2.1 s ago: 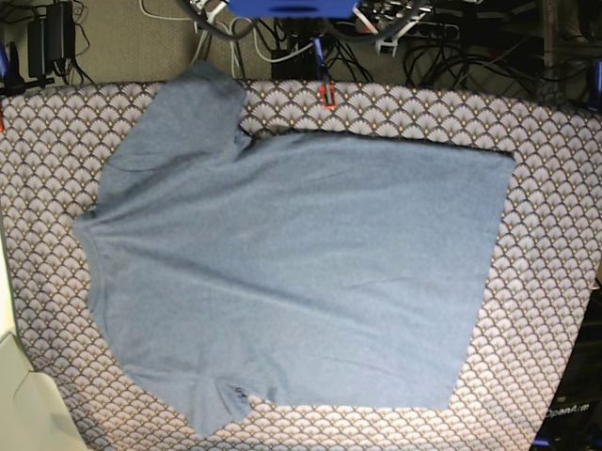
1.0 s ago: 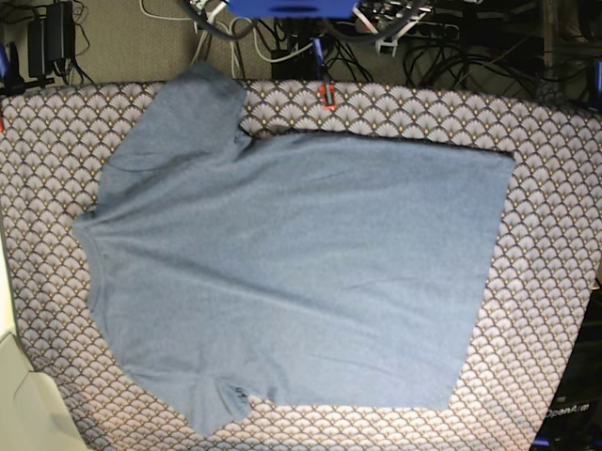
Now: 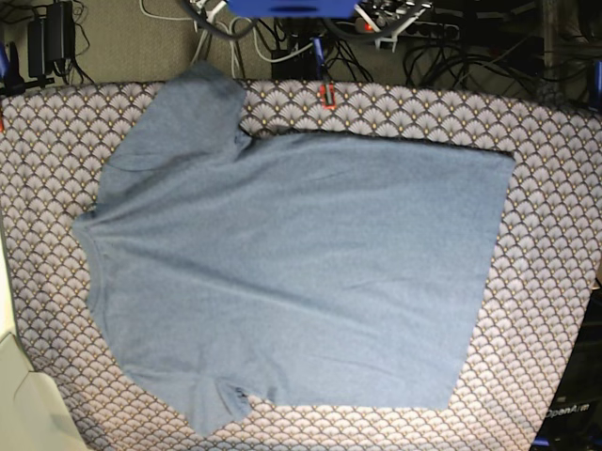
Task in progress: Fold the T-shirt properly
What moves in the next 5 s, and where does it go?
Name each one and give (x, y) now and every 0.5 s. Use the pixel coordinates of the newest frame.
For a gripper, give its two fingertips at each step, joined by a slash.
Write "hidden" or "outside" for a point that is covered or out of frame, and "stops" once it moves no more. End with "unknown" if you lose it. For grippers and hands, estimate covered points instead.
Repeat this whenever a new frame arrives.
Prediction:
robot's left gripper: (375, 8)/(375, 8) outside (398, 2)/(398, 2) (405, 29)/(405, 29) (407, 59)/(407, 59) (429, 111)/(394, 103) (463, 134)/(429, 130) (469, 139)/(435, 135) (468, 135)/(435, 131) (495, 139)/(466, 142) (504, 154)/(477, 161)
robot's right gripper: outside outside outside outside (122, 37)/(120, 37) (128, 104)/(106, 106) (160, 118)/(141, 118) (161, 104)/(143, 103) (183, 101)/(165, 101) (178, 99)/(176, 99) (177, 100)/(175, 100)

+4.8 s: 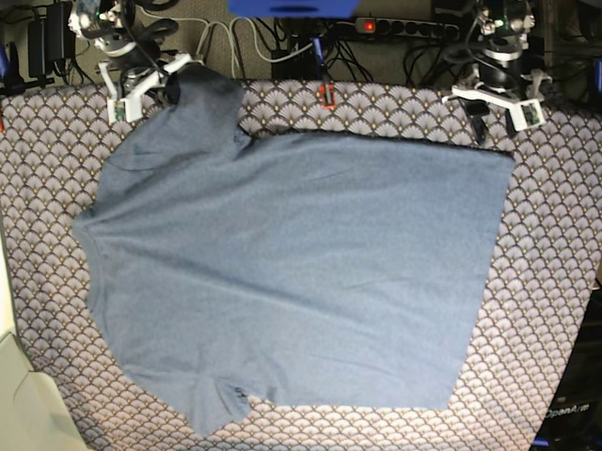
blue T-shirt: (286, 259) (286, 259) (286, 259) (286, 259) (286, 259) (284, 264) (282, 280) (280, 307) (280, 311) stops
robot's left gripper: (504, 138)/(476, 144) (499, 153)/(473, 162) (509, 152)/(486, 164) (509, 160)/(486, 172) (498, 167)/(496, 168) (493, 194)/(492, 194) (495, 244)/(494, 244) (493, 290)/(491, 291) (486, 321)/(484, 321) (484, 309)/(483, 309) (491, 312)/(489, 312)
robot's right gripper: (177, 100)/(175, 100) (177, 100)/(175, 100) (177, 100)/(175, 100) (176, 100)/(174, 100) (171, 100)/(169, 100) (149, 137)/(147, 137) (128, 215)/(126, 215) (127, 277)/(125, 277) (150, 306)/(148, 307) (166, 311)/(165, 312) (171, 334)/(169, 335)

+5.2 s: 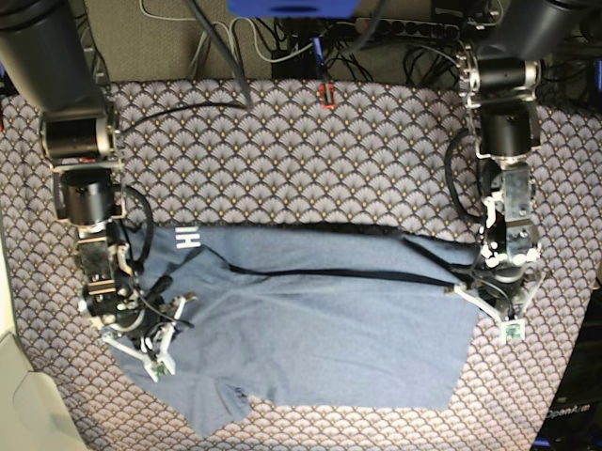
robot's left gripper: (491, 312)/(489, 312) (492, 317)/(490, 318) (498, 317)/(484, 319) (522, 291)/(486, 299) (505, 269)/(471, 278) (498, 292)/(482, 297) (467, 297)/(467, 297) (464, 273)/(464, 273) (444, 322)/(444, 322) (473, 292)/(473, 292) (489, 282)/(458, 287)
robot's right gripper: (172, 334)/(170, 335) (167, 353)/(165, 354) (169, 342)/(162, 345) (149, 315)/(127, 325) (135, 290)/(112, 300) (137, 284)/(114, 295) (137, 287)/(114, 298) (136, 292)/(113, 303) (136, 289)/(113, 300) (135, 287)/(112, 298) (145, 287)/(122, 297)

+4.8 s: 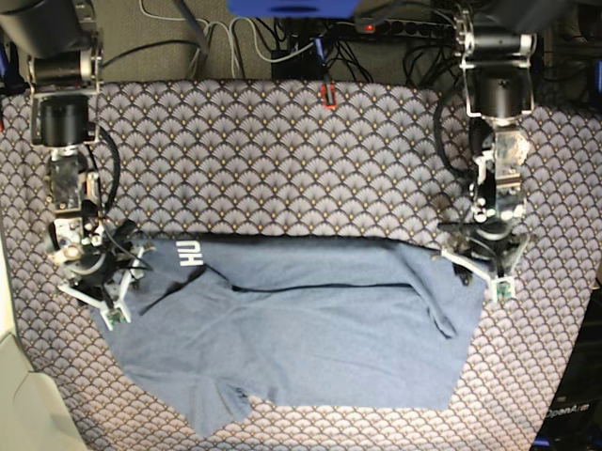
blue T-shirt: (282, 320) (282, 320) (282, 320) (283, 320) (284, 319) (286, 317) (288, 311) (289, 292) (290, 273) (289, 244) (287, 222)
robot's left gripper: (484, 282)/(462, 285) (490, 281)/(459, 286) (491, 270)/(461, 276) (494, 267)/(470, 274) (482, 270)/(479, 271) (489, 263)/(486, 264) (489, 263)/(486, 263) (488, 262)/(486, 263) (491, 242)/(489, 242) (508, 188)/(505, 188) (501, 147)/(498, 148)
robot's right gripper: (137, 287)/(113, 297) (143, 287)/(119, 297) (143, 282)/(120, 293) (138, 282)/(115, 293) (113, 285)/(88, 293) (103, 259)/(79, 266) (111, 246)/(87, 254) (105, 239)/(102, 240) (100, 204)/(96, 205) (91, 143)/(88, 145) (91, 128)/(88, 130)

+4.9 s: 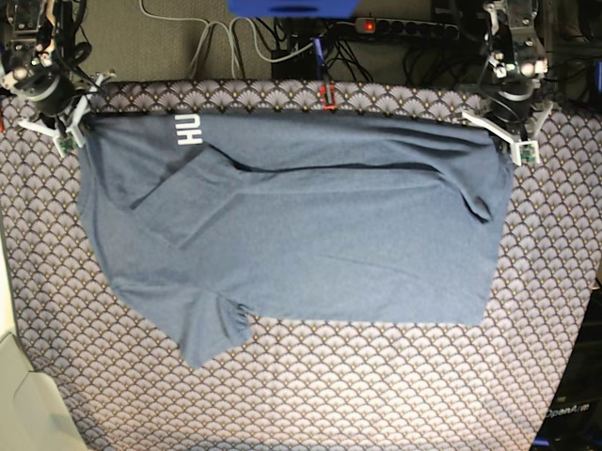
robot's left gripper: (501, 149)/(498, 149) (499, 144)/(496, 144) (514, 139)/(487, 143) (526, 161)/(482, 165) (539, 226)/(493, 234) (525, 297)/(485, 308) (490, 315)/(450, 317) (490, 313)/(450, 315) (491, 302)/(453, 305) (495, 300)/(458, 304) (488, 297)/(456, 301)
robot's right gripper: (91, 128)/(88, 130) (84, 130)/(80, 131) (90, 125)/(72, 134) (65, 128)/(41, 138) (59, 197)/(34, 206) (105, 277)/(82, 285) (116, 304)/(94, 308) (128, 282)/(107, 286) (131, 283)/(128, 283) stops

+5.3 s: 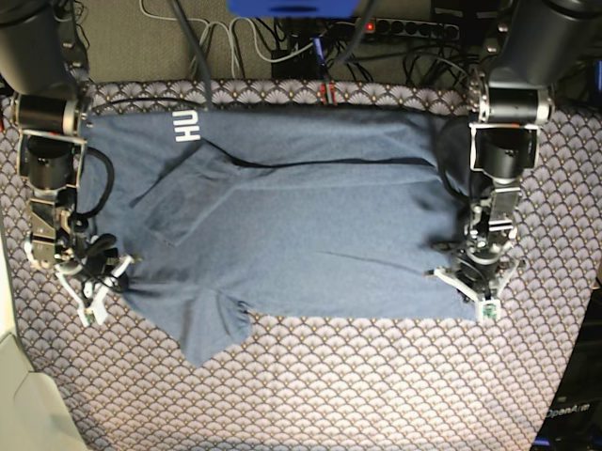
blue T-shirt: (286, 219) (286, 219) (286, 219) (286, 219) (286, 219) (286, 219) (286, 218) (285, 205) (285, 188) (283, 177) (281, 171)
robot's left gripper: (466, 295)/(466, 295) (472, 294)/(471, 294) (506, 314)/(481, 321) (505, 287)/(470, 297) (491, 292)/(461, 302) (477, 295)/(476, 296) (474, 310)/(472, 310) (491, 283)/(489, 283) (499, 262)/(498, 263) (507, 237)/(506, 237) (511, 215)/(509, 215)
robot's right gripper: (127, 282)/(125, 282) (127, 281)/(125, 281) (126, 279)/(124, 280) (126, 279)/(124, 280) (126, 279)/(124, 280) (126, 279)/(124, 280) (123, 265)/(121, 266) (102, 252)/(100, 253) (101, 218)/(98, 219) (85, 189)/(83, 190) (89, 157)/(87, 158)

